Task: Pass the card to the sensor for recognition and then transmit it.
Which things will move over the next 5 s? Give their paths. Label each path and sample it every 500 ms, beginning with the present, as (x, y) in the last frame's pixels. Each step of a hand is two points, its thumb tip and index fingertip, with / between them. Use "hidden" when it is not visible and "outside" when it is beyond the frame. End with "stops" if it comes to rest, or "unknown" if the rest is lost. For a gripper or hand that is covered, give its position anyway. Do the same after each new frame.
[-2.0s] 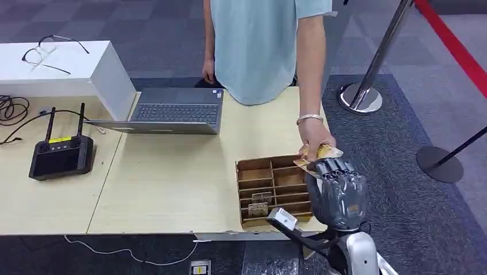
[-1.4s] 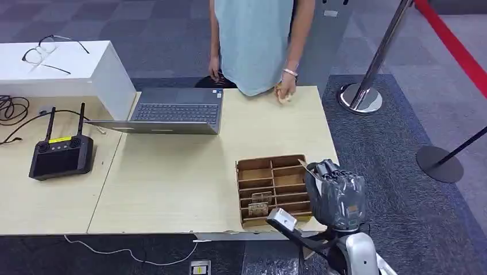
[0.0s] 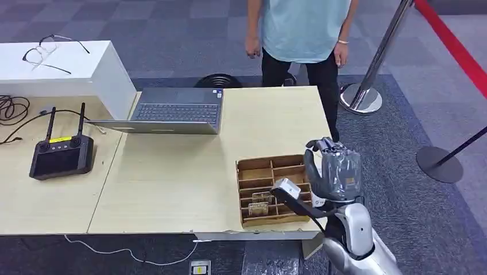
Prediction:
yellow card: (316, 152) (313, 149) (328, 149) (338, 155) (334, 169) (326, 180) (321, 185) (318, 186) (319, 184) (326, 170) (329, 151)
stack of yellow cards: hidden hidden hidden hidden hidden (380, 82) (318, 48) (283, 51) (258, 56) (248, 56) hidden
robot hand: (308, 151)/(308, 144) (307, 148)/(308, 141) (323, 149)/(326, 141) (333, 155)/(337, 147) (329, 168)/(333, 161) (322, 179)/(326, 171) (317, 183)/(321, 176) (315, 184)/(319, 177) (316, 182)/(320, 175) (322, 168)/(326, 161) (325, 150)/(327, 143)
human hand on the left: (258, 55)/(253, 58) (361, 107)/(353, 115) outside outside (367, 160)/(360, 163) (384, 73)/(379, 81) (316, 48)/(312, 57) (282, 47)/(276, 56) (259, 49)/(253, 56) (245, 46)/(239, 53) (218, 38)/(212, 46)
human hand on the right: (337, 64)/(340, 67) (386, 90)/(389, 92) (403, 160)/(408, 162) (406, 177)/(412, 179) (422, 128)/(417, 129) (385, 83)/(379, 87) (315, 52)/(316, 56) (280, 51)/(283, 55) (255, 56)/(259, 63) (240, 56)/(244, 62) (214, 46)/(219, 52)

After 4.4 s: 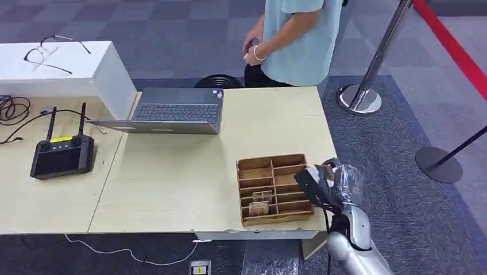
yellow card: (326, 173) (330, 155) (327, 135) (321, 113) (315, 98) (308, 88) (304, 88) (303, 95) (303, 97) stops
stack of yellow cards: (248, 56) hidden (198, 32) (179, 43) (180, 55) (204, 55) (216, 55) (252, 52) (280, 62) (284, 88) (285, 93)
robot hand: (321, 172)/(325, 164) (325, 154)/(328, 147) (323, 134)/(326, 127) (317, 112)/(320, 105) (312, 97)/(313, 90) (306, 88)/(306, 81) (300, 88)/(301, 81) (299, 95)/(299, 87) (301, 98)/(300, 91) (301, 100)/(301, 93) (302, 102)/(302, 95)
human hand on the left: (250, 47)/(245, 54) (223, 43)/(217, 50) (200, 21)/(194, 29) (185, 32)/(175, 42) (184, 45)/(174, 58) (202, 47)/(197, 63) (195, 46)/(191, 66) (164, 77)/(159, 84) (164, 58)/(159, 62) (172, 32)/(169, 36) (166, 35)/(163, 41)
human hand on the right: (245, 57)/(249, 63) (219, 50)/(224, 55) (195, 32)/(199, 36) (176, 43)/(183, 50) (176, 54)/(182, 60) (202, 54)/(206, 60) (217, 55)/(220, 67) (246, 45)/(259, 69) (269, 55)/(289, 88) (275, 84)/(291, 107) (279, 88)/(293, 112)

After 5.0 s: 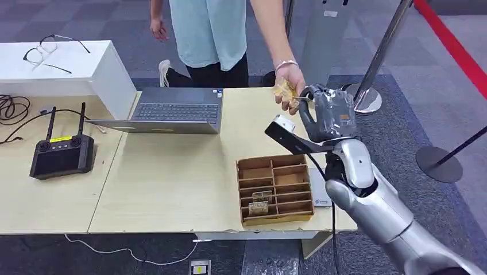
yellow card: (304, 100) (302, 101) (259, 74) (249, 81) (243, 88) (236, 94) (234, 96) (234, 97) (233, 98) (234, 93) (236, 89)
stack of yellow cards: (285, 93) (286, 93) (266, 63) (252, 73) (246, 83) (238, 89) hidden hidden hidden hidden hidden
robot hand: (302, 102)/(302, 95) (301, 107)/(302, 93) (296, 118)/(310, 68) (295, 122)/(309, 71) (296, 127)/(313, 75) (302, 125)/(323, 73) (301, 133)/(319, 78) (298, 143)/(311, 84) (288, 152)/(297, 94) (278, 161)/(286, 106) (273, 168)/(278, 125)
human hand on the left: (166, 35)/(163, 41) (134, 58)/(126, 65) (104, 39)/(116, 52) (96, 40)/(112, 51) (95, 40)/(111, 50) (95, 40)/(111, 50) (96, 40)/(105, 46) (98, 40)/(97, 40) (99, 39)/(93, 36) stops
human hand on the right: (279, 88)/(293, 112) (294, 98)/(292, 114) (264, 68)/(268, 73) (250, 74)/(255, 79) (243, 88)/(249, 91) (235, 94)/(241, 97) (233, 98)/(239, 100) (233, 101)/(238, 102) (232, 105)/(237, 104) (232, 95)/(236, 100) (235, 91)/(240, 95)

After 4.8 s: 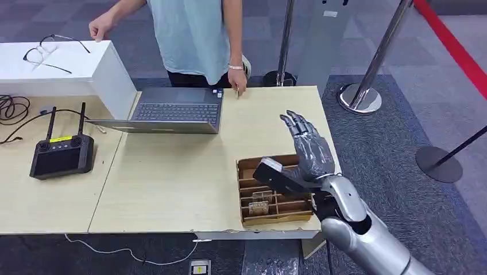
yellow card: (237, 89) (236, 89) (237, 89) (241, 91) (234, 92) (230, 93) (230, 95) (230, 95) (229, 95) (228, 95) (236, 95)
robot hand: (275, 168)/(282, 115) (270, 167)/(272, 140) (266, 169)/(263, 162) (263, 179)/(260, 169) (260, 186)/(256, 169) (259, 191)/(255, 172) (261, 193)/(258, 178) (262, 194)/(259, 181) stops
human hand on the left: (98, 40)/(91, 36) (96, 41)/(90, 37) (94, 42)/(89, 39) (90, 42)/(85, 38) (82, 42)/(78, 39) (78, 43)/(74, 40) stops
human hand on the right: (235, 90)/(240, 95) (236, 91)/(239, 96) (237, 92)/(240, 97) (240, 92)/(245, 97) (233, 93)/(238, 99) (229, 95)/(234, 100) (230, 96)/(234, 102) (229, 96)/(232, 102) (227, 96)/(231, 102) (226, 96)/(229, 103) (234, 96)/(238, 103)

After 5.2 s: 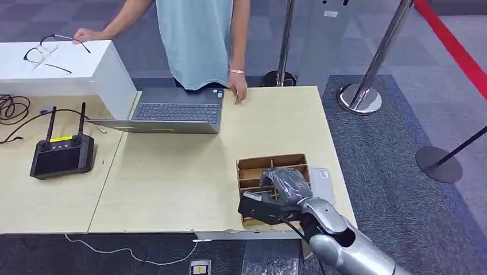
human hand on the right: (234, 96)/(237, 103) (234, 96)/(238, 104) (232, 103)/(235, 109) (229, 110)/(232, 115) (226, 113)/(231, 117) (226, 111)/(230, 115) (229, 105)/(232, 110) (231, 100)/(235, 105) (232, 99)/(235, 105) (232, 101)/(235, 107) (231, 104)/(234, 109)

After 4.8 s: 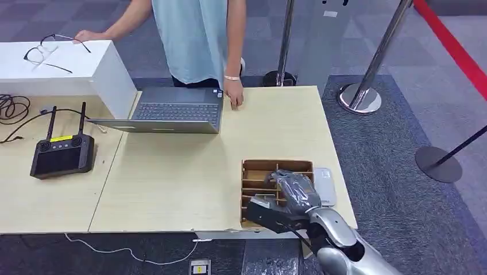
wooden compartment organizer: (278, 194) (278, 194) (278, 194) (278, 194) (278, 194) (278, 195) (278, 197) (279, 198) (279, 202) stops
robot hand: (269, 201)/(267, 180) (268, 200)/(266, 183) (264, 203)/(262, 186) (263, 203)/(260, 188) (263, 202)/(259, 188) (263, 204)/(260, 191) (263, 205)/(261, 193) (263, 204)/(262, 195) (264, 204)/(263, 198) stops
human hand on the right: (231, 103)/(234, 108) (230, 106)/(233, 112) (227, 113)/(231, 118) (226, 109)/(231, 114) (234, 100)/(238, 105) (238, 100)/(243, 105) (239, 99)/(243, 104) (237, 95)/(242, 100) (237, 98)/(242, 103) (237, 97)/(241, 102) (234, 96)/(237, 102)

